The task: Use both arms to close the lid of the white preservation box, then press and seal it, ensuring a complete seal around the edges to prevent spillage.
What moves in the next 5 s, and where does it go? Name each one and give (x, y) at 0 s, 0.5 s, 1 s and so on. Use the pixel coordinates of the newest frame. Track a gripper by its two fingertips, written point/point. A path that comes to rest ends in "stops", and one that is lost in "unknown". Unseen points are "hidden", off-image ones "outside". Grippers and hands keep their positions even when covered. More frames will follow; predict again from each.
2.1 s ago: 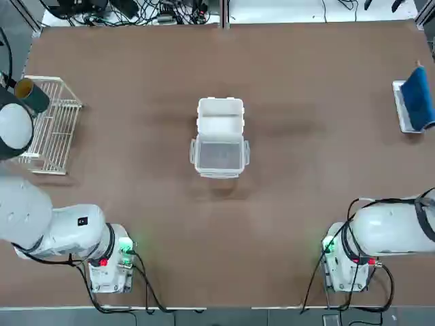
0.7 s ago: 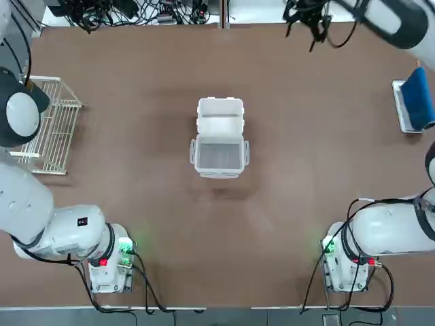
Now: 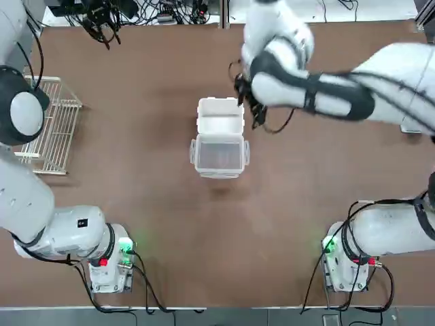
left gripper: (109, 50)/(120, 43) (126, 55)/(128, 54) (137, 67)/(139, 65) (143, 73)/(145, 72) stops
right gripper: (239, 105)/(253, 129) (235, 170)/(240, 173) (229, 178)/(234, 182) (227, 184)/(231, 187) (225, 186)/(229, 189) (222, 186)/(227, 188) (223, 183)/(227, 185) (221, 180)/(225, 182) (220, 177)/(225, 179) (220, 174)/(226, 178) (219, 171)/(226, 175)

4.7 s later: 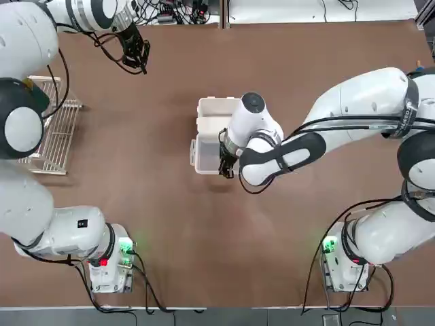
white plastic box with hinged lid: (220, 137) (220, 135) (220, 132) (220, 126) (220, 119) stops
left gripper: (145, 74)/(147, 73) (144, 73)/(146, 72) (144, 72)/(146, 71) (143, 72)/(145, 70) (143, 71)/(145, 70) (143, 71)/(145, 69) (146, 71)/(148, 69) (163, 77)/(165, 76) (173, 85)/(175, 84) (185, 97)/(187, 96) (187, 106)/(189, 104)
right gripper: (220, 174)/(227, 179) (219, 169)/(226, 172) (218, 160)/(225, 162) (217, 138)/(224, 139) (220, 112)/(225, 112) (227, 86)/(230, 87) (230, 77)/(233, 79) (221, 96)/(225, 96) (219, 103)/(222, 104) stops

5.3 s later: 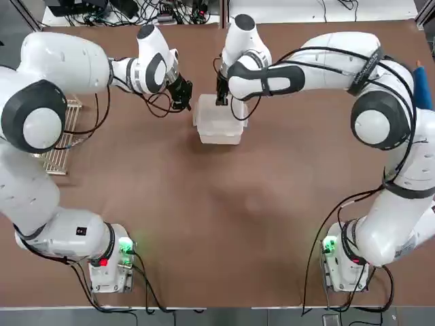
left gripper: (189, 111)/(191, 109) (193, 112)/(195, 111) (194, 113)/(196, 112) (194, 115)/(196, 113) (194, 115)/(196, 114) (194, 115)/(196, 114) (195, 116)/(197, 114) (195, 116)/(197, 115) (197, 109)/(199, 107) (198, 97)/(201, 95) (202, 88)/(204, 87)
right gripper: (216, 105)/(220, 105) (215, 106)/(219, 107) (215, 106)/(218, 107) (215, 106)/(218, 107) (215, 106)/(218, 107) (215, 106)/(218, 107) (215, 106)/(218, 107) (215, 106)/(218, 107) (217, 104)/(220, 105) (220, 100)/(223, 101) (225, 97)/(228, 98)

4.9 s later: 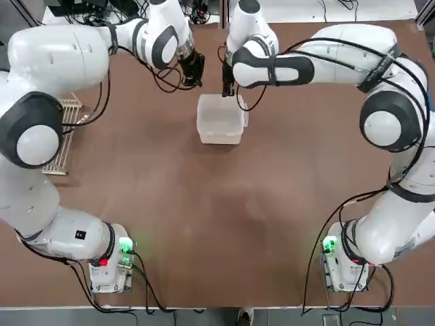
left gripper: (200, 87)/(202, 86) (212, 94)/(214, 93) (223, 101)/(226, 101) (235, 109)/(238, 108) (235, 109)/(238, 108) (235, 109)/(238, 108) (235, 108)/(238, 107) (235, 108)/(238, 107) (235, 108)/(238, 107) (234, 107)/(237, 107) (228, 102)/(231, 101)
right gripper: (222, 96)/(226, 97) (234, 98)/(237, 99) (246, 99)/(249, 101) (258, 101)/(260, 103) (255, 107)/(258, 110) (250, 112)/(253, 115) (246, 117)/(248, 119) (245, 119)/(247, 121) (244, 119)/(246, 122) (244, 119)/(246, 122) (246, 115)/(248, 117)

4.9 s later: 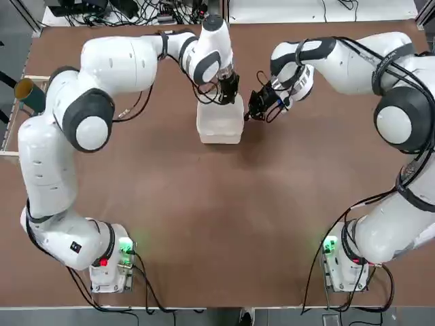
left gripper: (232, 104)/(235, 103) (214, 93)/(216, 92) (208, 98)/(211, 98) (203, 104)/(205, 103) stops
right gripper: (244, 118)/(246, 121) (254, 101)/(256, 103) (258, 77)/(260, 79) (261, 53)/(263, 55) (245, 64)/(247, 66) (229, 75)/(232, 77) (222, 86)/(224, 88) (221, 90)/(223, 91) (221, 92)/(223, 94) stops

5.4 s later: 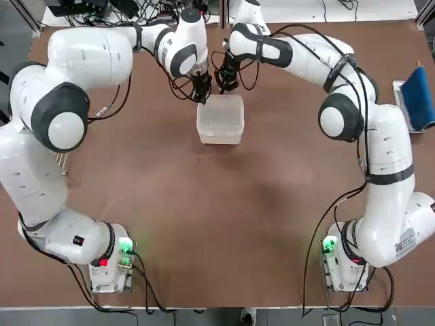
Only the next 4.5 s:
left gripper: (203, 104)/(205, 103) (203, 104)/(205, 103) (203, 104)/(205, 104) (203, 105)/(205, 104) (203, 105)/(205, 104) (201, 101)/(203, 101) (195, 93)/(197, 92) (178, 75)/(180, 75) (142, 48)/(144, 47) outside
right gripper: (220, 94)/(222, 95) (220, 94)/(222, 95) (220, 94)/(222, 96) (220, 94)/(222, 96) (220, 95)/(222, 96) (221, 92)/(223, 94) (224, 85)/(226, 87) (237, 65)/(241, 67) (266, 30)/(279, 35) outside

